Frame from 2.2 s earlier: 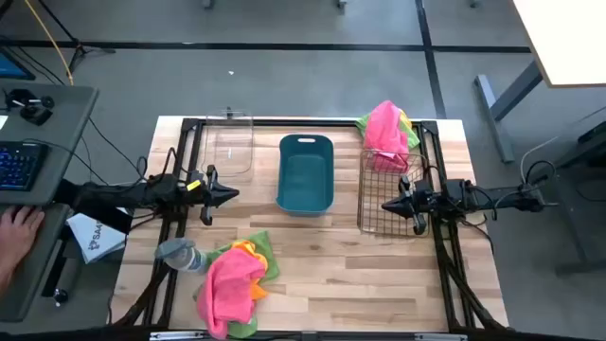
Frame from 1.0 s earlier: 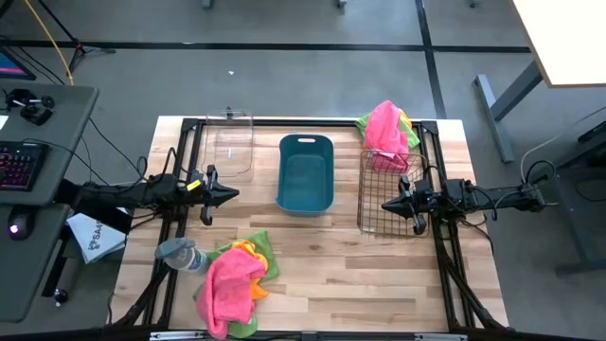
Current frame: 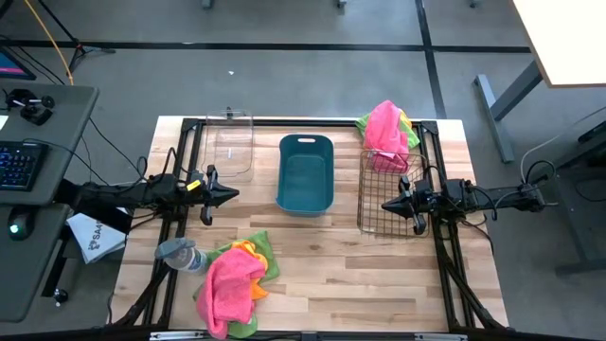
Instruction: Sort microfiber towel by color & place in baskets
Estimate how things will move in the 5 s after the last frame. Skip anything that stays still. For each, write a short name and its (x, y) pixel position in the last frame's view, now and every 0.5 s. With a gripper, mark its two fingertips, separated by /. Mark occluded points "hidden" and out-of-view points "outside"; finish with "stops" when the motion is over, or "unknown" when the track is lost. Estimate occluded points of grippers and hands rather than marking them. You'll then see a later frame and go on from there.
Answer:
pink microfiber towel: (229, 290) (229, 290) (229, 290) (229, 290) (229, 290) (229, 290) (229, 290) (229, 290) (229, 290) (232, 285) (244, 256)
robot's left gripper: (239, 193)/(239, 193) (239, 193)/(239, 193) (239, 193)/(239, 193) (236, 187)/(236, 187) (201, 145)/(201, 145) (260, 181)/(259, 185) (250, 248)/(251, 256) (246, 265)/(246, 274) (252, 264)/(253, 273) (247, 263)/(247, 266) (263, 195)/(263, 195)

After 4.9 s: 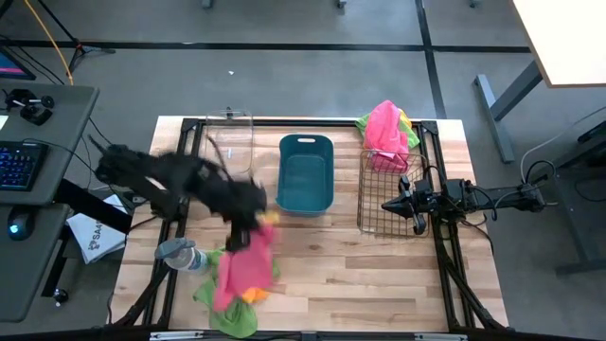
pink microfiber towel: (245, 264) (239, 222) (233, 180) (226, 138) (221, 143) (228, 151) stops
robot's left gripper: (261, 226)/(261, 226) (215, 98)/(215, 98) (228, 100)/(228, 100) (202, 102)/(202, 102) (219, 113)/(219, 113) (227, 135)/(227, 135) (227, 141)/(230, 142) (223, 123)/(232, 127) (255, 147)/(259, 151) (252, 115)/(254, 120) (248, 106)/(250, 111)
robot's right gripper: (383, 207)/(383, 207) (383, 207)/(383, 207) (383, 207)/(383, 207) (383, 207)/(383, 207) (383, 207)/(383, 207) (383, 207)/(383, 207) (383, 207)/(383, 207) (383, 207)/(383, 207) (388, 186)/(388, 186) (410, 135)/(410, 135) (380, 116)/(380, 116)

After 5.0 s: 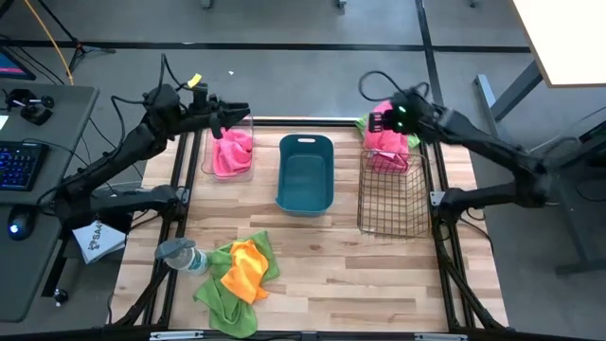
pink microfiber towel: (385, 137) (386, 139) (386, 141) (376, 132) (347, 112) (317, 113) (313, 140) (310, 144) (301, 141) (265, 118) (228, 112)
robot's left gripper: (248, 106)/(250, 111) (245, 110)/(245, 114) (245, 109)/(245, 114) (250, 106)/(250, 110) (265, 85)/(263, 92) (289, 85)/(290, 99) (300, 100)/(299, 114) (304, 128)/(299, 141) (308, 127)/(307, 129) (255, 88)/(255, 88) (233, 102)/(233, 102)
robot's right gripper: (380, 116)/(380, 116) (359, 127)/(369, 127) (363, 138)/(372, 136) (365, 133)/(365, 133) (348, 63)/(348, 63) (322, 83)/(322, 83) (305, 108)/(305, 108) (302, 107)/(302, 107) (301, 108)/(301, 108) (315, 98)/(318, 88) (322, 97)/(328, 86)

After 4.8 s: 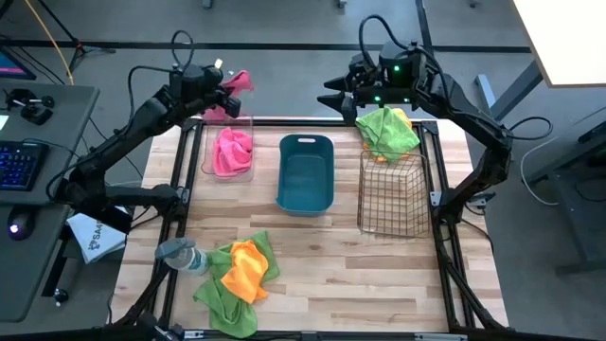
pink microfiber towel: (227, 96) (229, 137) (232, 150) stops
orange microfiber towel: (245, 272) (245, 272) (245, 272) (245, 272) (245, 272) (245, 272) (245, 272) (245, 273) (245, 274) (265, 234) (289, 184)
robot's left gripper: (233, 88)/(233, 88) (219, 117)/(219, 117) (224, 146)/(224, 146) (223, 146)/(227, 148) (232, 134)/(239, 139) (255, 179)/(256, 188) (262, 233)/(261, 244) (243, 253)/(237, 264) (242, 256)/(236, 266) (245, 253)/(243, 259) (268, 215)/(268, 215)
robot's right gripper: (319, 99)/(325, 87) (323, 94)/(330, 83) (323, 95)/(330, 84) (323, 97)/(330, 86) (323, 98)/(330, 87) (326, 143)/(333, 134) (348, 194)/(353, 178) (353, 216)/(358, 198) (352, 213)/(359, 196) (351, 212)/(359, 195) (351, 208)/(358, 190)

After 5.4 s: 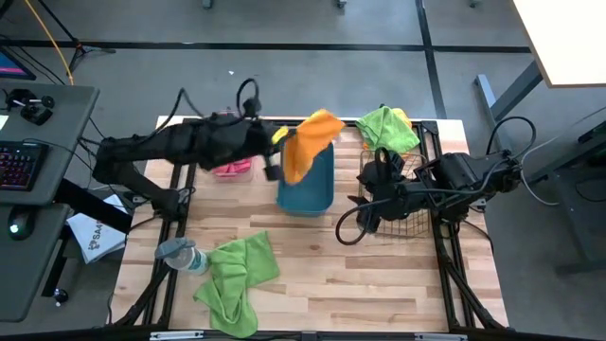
orange microfiber towel: (309, 143) (311, 166) (305, 185) stops
green microfiber towel: (387, 133) (387, 133) (387, 133) (387, 133) (387, 133) (387, 133) (387, 134) (378, 120) (368, 132) (394, 181) (396, 193)
robot's left gripper: (295, 131)/(295, 131) (302, 151)/(302, 151) (303, 173)/(303, 173) (294, 164)/(299, 173) (275, 155)/(279, 167) (265, 143)/(270, 151) (262, 125)/(269, 132) (239, 99)/(247, 109) (214, 98)/(221, 109) (232, 104)/(237, 114) (247, 104)/(251, 113)
robot's right gripper: (349, 198)/(358, 181) (349, 193)/(358, 177) (349, 189)/(359, 172) (347, 180)/(360, 168) (366, 133)/(383, 129) (369, 122)/(382, 125) (373, 117)/(386, 120) (376, 116)/(376, 116) (377, 112)/(377, 112) (394, 172)/(395, 172) (396, 189)/(396, 189)

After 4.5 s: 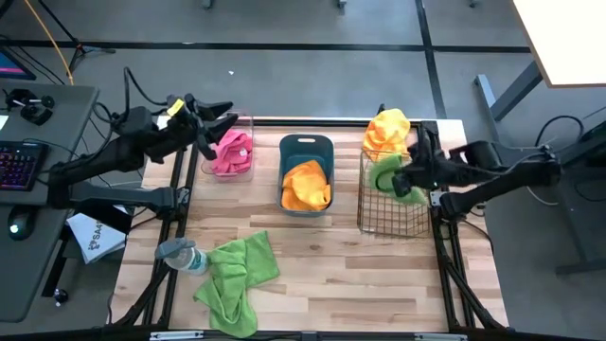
green microfiber towel: (394, 181) (396, 193) (392, 200) (387, 201) stops
orange microfiber towel: (386, 135) (386, 135) (386, 135) (386, 135) (386, 137) (376, 125) (360, 106) (335, 118) (297, 179) (299, 181) (302, 183)
robot's left gripper: (232, 104)/(237, 114) (247, 104)/(251, 113) (244, 102)/(248, 112) (243, 105)/(246, 114) (246, 117)/(244, 125) (247, 122)/(243, 131) (243, 117)/(239, 127) stops
robot's right gripper: (394, 172)/(395, 172) (396, 189)/(396, 189) (390, 192)/(393, 191) (381, 161)/(396, 160) (376, 127)/(391, 129) (375, 144)/(390, 145) (380, 119)/(380, 119) (346, 104)/(346, 104) (299, 161)/(299, 161) (317, 159)/(317, 159) (300, 177)/(302, 175)

